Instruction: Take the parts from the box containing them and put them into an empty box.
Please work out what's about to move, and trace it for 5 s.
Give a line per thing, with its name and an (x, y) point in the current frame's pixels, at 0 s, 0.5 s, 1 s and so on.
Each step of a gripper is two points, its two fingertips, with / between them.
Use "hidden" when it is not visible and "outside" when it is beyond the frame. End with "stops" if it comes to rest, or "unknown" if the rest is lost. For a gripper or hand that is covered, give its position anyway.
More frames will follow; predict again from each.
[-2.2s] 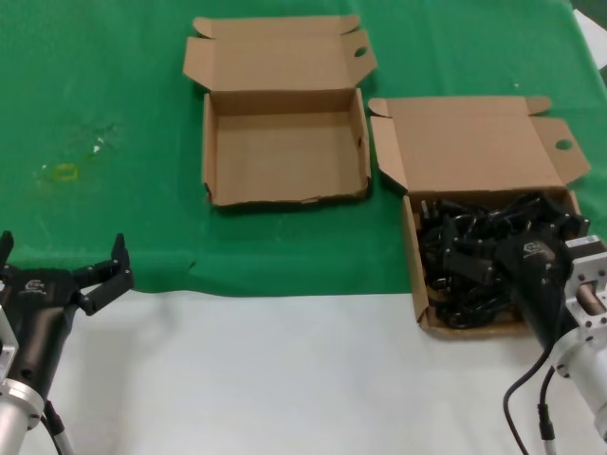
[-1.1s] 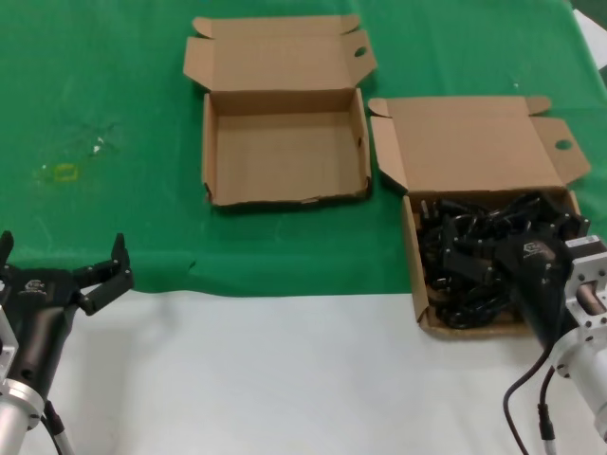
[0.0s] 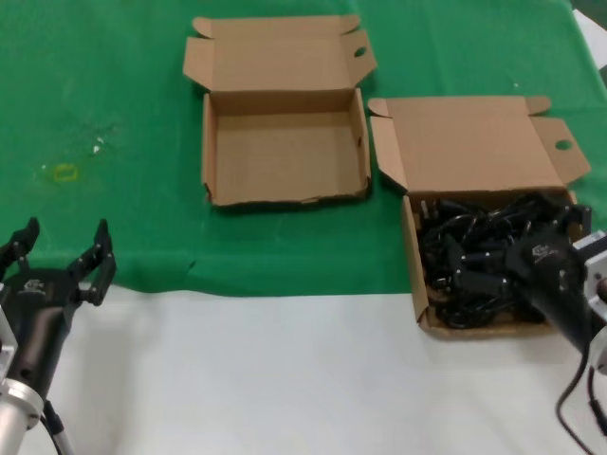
bundled black power cord: (485, 223) (485, 223) (485, 223) (485, 223) (485, 223) (485, 223) (483, 223) (479, 220) (456, 187) (411, 137) (354, 98)
robot's left gripper: (26, 232)/(99, 231) (46, 227)/(83, 226) (60, 225)/(71, 225) stops
robot's right gripper: (452, 239)/(538, 197) (469, 264)/(521, 184) (494, 265)/(501, 170) (480, 249)/(469, 156) (479, 253)/(467, 170) (469, 245)/(460, 183) (465, 233)/(460, 198) (464, 219)/(462, 207) (453, 174)/(452, 164) (407, 124)/(406, 114) (348, 84)/(347, 73)

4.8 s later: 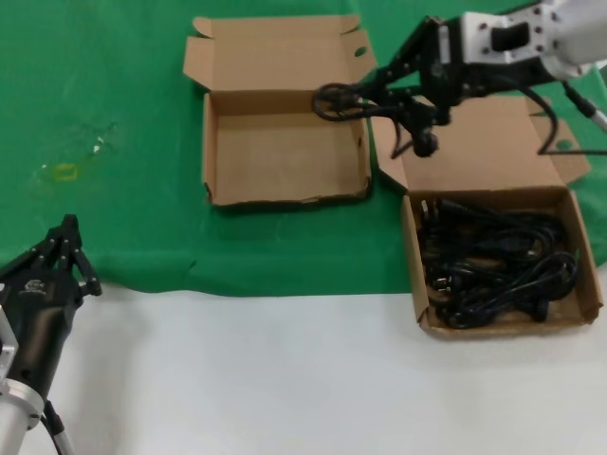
bundled black power cord: (377, 110) (330, 86) (308, 75) (301, 91) (286, 137) (283, 145) stops
robot's left gripper: (62, 225)/(69, 225) (62, 225)/(69, 225) (62, 225)/(69, 225) (62, 225)/(69, 225) (62, 225)/(69, 225) (61, 225)/(69, 225) (54, 226)/(75, 225) (38, 229)/(90, 228) (15, 236)/(107, 234) (6, 240)/(113, 238) (4, 241)/(114, 238)
robot's right gripper: (371, 96)/(370, 86) (317, 71)/(316, 61) (298, 59)/(298, 49) (298, 69)/(297, 59) (289, 78)/(287, 60) (291, 89)/(286, 49) (296, 107)/(289, 32) (287, 137)/(301, 49) (298, 159)/(339, 82) (335, 179)/(398, 118) (393, 199)/(472, 159)

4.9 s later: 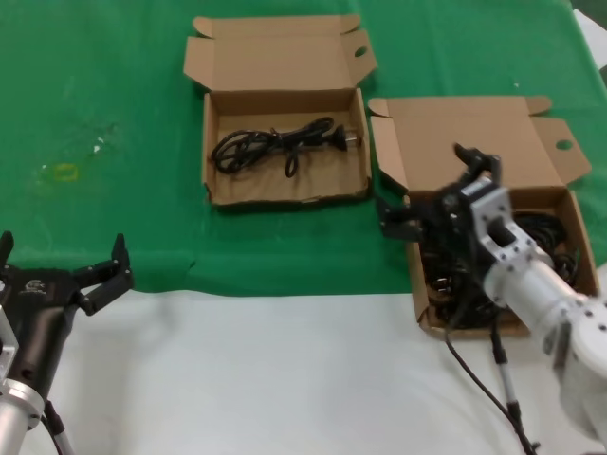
robot's right gripper: (380, 195)/(457, 151) (447, 214)/(538, 191) (459, 217)/(552, 197) stops

